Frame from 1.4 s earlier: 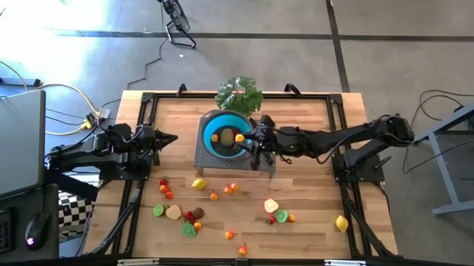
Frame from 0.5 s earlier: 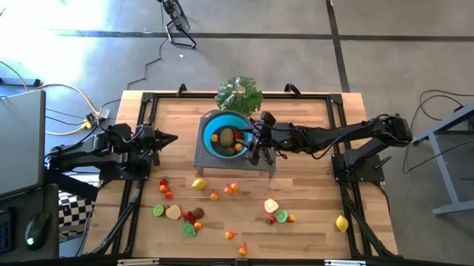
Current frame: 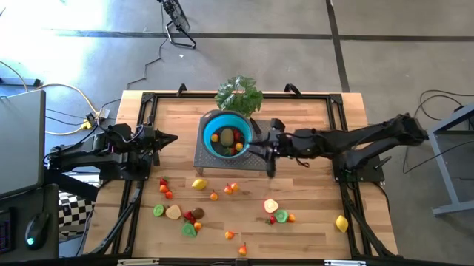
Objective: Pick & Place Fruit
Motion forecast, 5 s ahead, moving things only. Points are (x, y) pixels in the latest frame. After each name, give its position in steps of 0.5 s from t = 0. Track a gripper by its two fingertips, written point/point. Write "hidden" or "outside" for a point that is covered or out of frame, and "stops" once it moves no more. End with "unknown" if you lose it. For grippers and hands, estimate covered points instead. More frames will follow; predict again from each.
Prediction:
robot's right gripper: (248, 149)/(249, 144) (264, 174)/(264, 174) (276, 184)/(276, 184) (284, 186)/(284, 186) (282, 183)/(282, 183) (281, 179)/(281, 179) (275, 176)/(275, 176) (275, 185)/(275, 184) (274, 192)/(274, 192) (274, 192)/(274, 192) (282, 179)/(282, 179)

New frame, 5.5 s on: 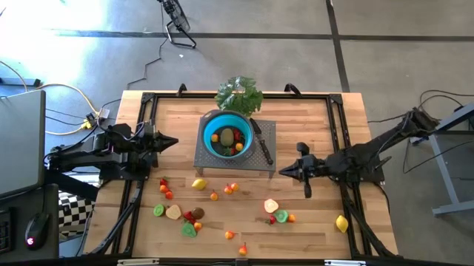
robot's left gripper: (179, 141)/(179, 141) (185, 141)/(185, 141) (192, 146)/(192, 146) (192, 159)/(192, 159) (199, 166)/(199, 166) (198, 171)/(198, 171) (196, 180)/(196, 180) (193, 179)/(193, 179) (191, 185)/(191, 185) (192, 187)/(193, 188) (188, 182)/(195, 191)
robot's right gripper: (279, 172)/(279, 172) (278, 157)/(278, 157) (277, 157)/(277, 157) (277, 156)/(277, 156) (278, 162)/(278, 162) (288, 157)/(288, 157) stops

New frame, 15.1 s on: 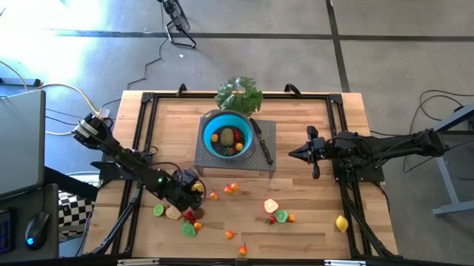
yellow lemon: (198, 188) (210, 167) (222, 146) (226, 133) (226, 127) (225, 123) (230, 124) (231, 128) stops
robot's left gripper: (198, 186)/(203, 193) (211, 182)/(215, 191) (226, 147)/(231, 157) (226, 118)/(231, 127) (224, 120)/(229, 127) (226, 120)/(232, 128) (225, 114)/(233, 125) (215, 124)/(219, 133) (202, 159)/(202, 163) (196, 180)/(197, 184) (198, 192)/(200, 194)

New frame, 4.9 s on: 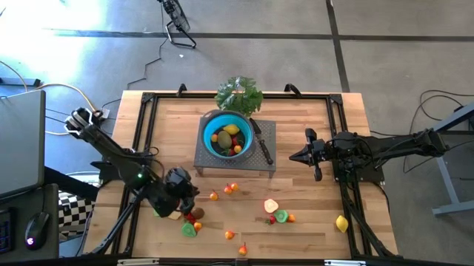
robot's left gripper: (198, 190)/(200, 193) (199, 190)/(202, 192) (205, 188)/(205, 188) (204, 196)/(204, 196) (204, 197)/(204, 197) (203, 195)/(205, 197) (202, 188)/(213, 196) (206, 192)/(216, 196) (211, 196)/(220, 200) (216, 193)/(225, 196) (217, 191)/(226, 194)

